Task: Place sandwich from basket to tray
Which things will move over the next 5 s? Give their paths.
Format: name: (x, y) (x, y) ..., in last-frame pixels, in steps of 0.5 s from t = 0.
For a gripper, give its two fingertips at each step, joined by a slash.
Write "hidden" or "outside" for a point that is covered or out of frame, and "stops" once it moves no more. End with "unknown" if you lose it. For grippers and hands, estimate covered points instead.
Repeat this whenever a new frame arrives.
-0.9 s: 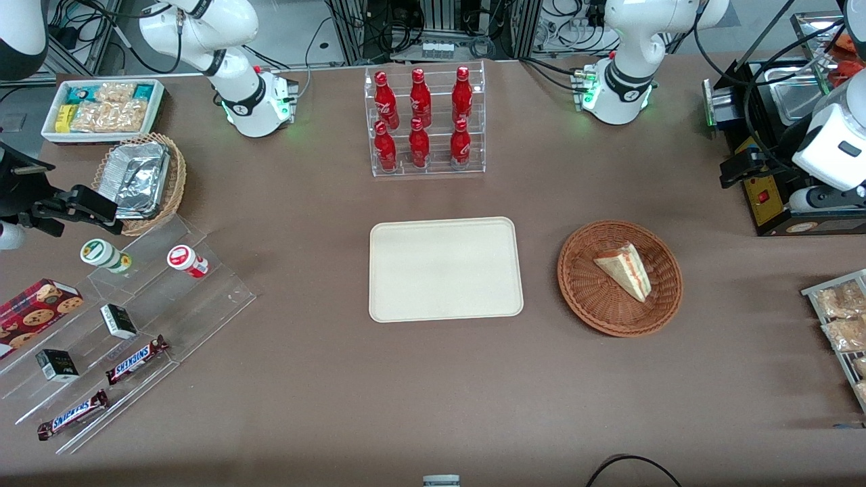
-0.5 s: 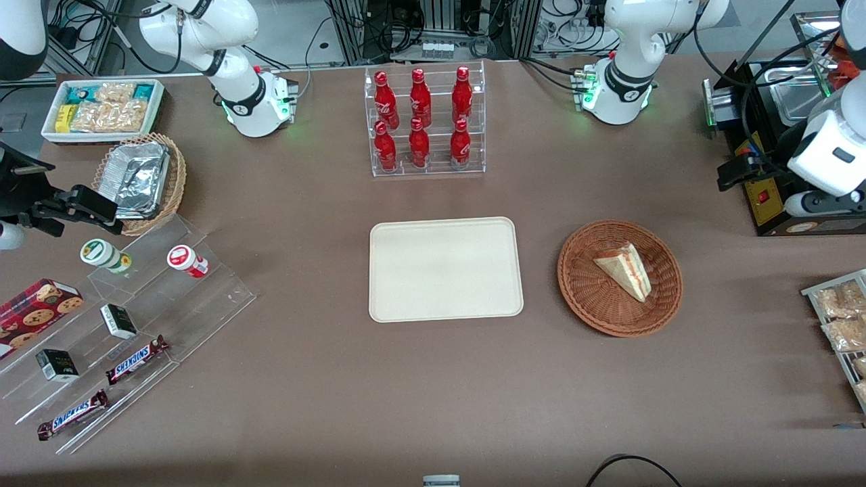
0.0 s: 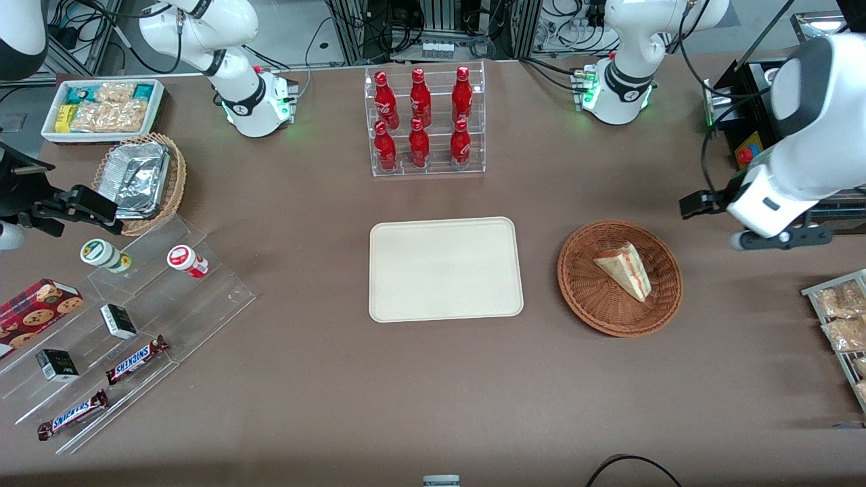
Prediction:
triangular sandwich: (625, 271) (625, 271) (625, 271) (625, 271) (625, 271) (625, 271) (626, 271) (624, 262) (597, 255) (545, 265) (488, 269)
gripper: (686, 214)/(735, 210) (650, 236)/(693, 233) (633, 249)/(670, 235) (630, 259)/(656, 234) (626, 270)/(644, 240) (621, 271)/(638, 241) (618, 267)/(630, 247) (622, 253)/(626, 247) (601, 239)/(606, 236) (544, 242)/(550, 241) (482, 250)/(488, 248)

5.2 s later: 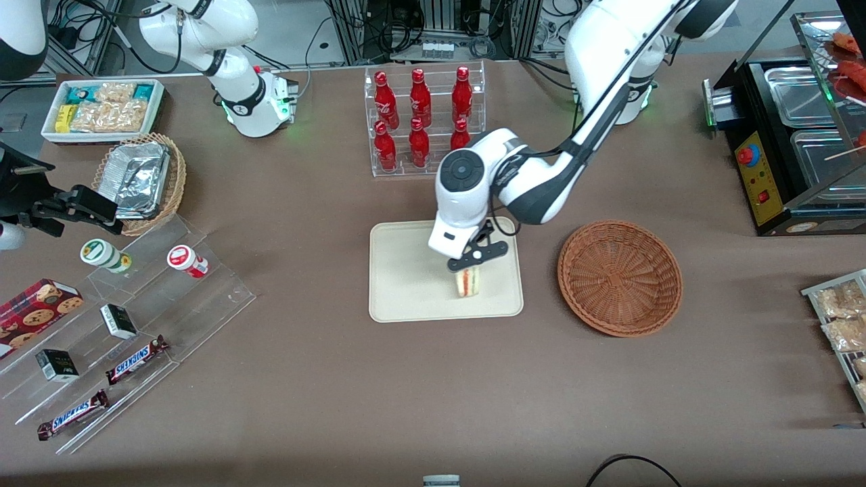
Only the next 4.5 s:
triangular sandwich: (465, 271) (449, 272) (444, 269) stops
gripper: (462, 251)/(468, 249) (444, 254)/(449, 252) (439, 252)/(444, 250) (428, 257)/(450, 248) (433, 250)/(471, 236) (491, 249)/(531, 232) (554, 250)/(598, 235) (604, 232)/(651, 221) (650, 197)/(701, 191) (695, 159)/(750, 156)

